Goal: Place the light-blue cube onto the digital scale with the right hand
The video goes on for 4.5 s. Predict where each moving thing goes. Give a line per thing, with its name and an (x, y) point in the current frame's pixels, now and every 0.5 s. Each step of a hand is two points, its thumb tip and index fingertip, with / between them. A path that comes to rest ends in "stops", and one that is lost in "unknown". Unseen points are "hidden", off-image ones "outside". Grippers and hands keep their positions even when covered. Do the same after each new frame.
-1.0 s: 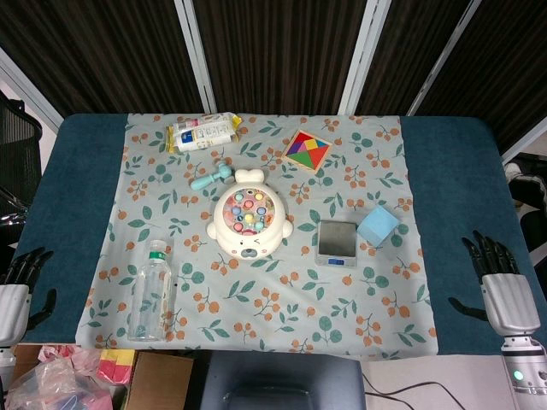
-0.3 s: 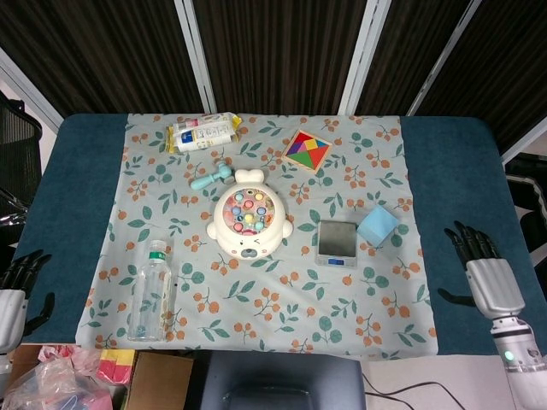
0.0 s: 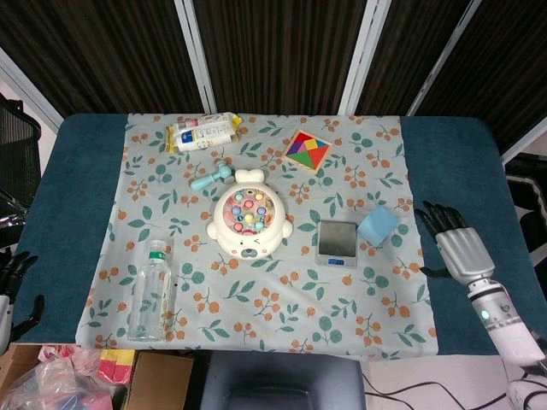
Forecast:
light-blue cube: (378, 226) (378, 226) (378, 226) (377, 226) (374, 224) (352, 235) (342, 231) (338, 235) stops
right robot hand: (421, 269)/(415, 209) (392, 244)/(385, 191) (376, 244)/(368, 194) (373, 244)/(364, 202) (368, 239)/(366, 208) (349, 250)/(344, 218) (338, 246)/(333, 214) (338, 251)/(325, 201) (343, 256)/(329, 203) (391, 275)/(386, 216)

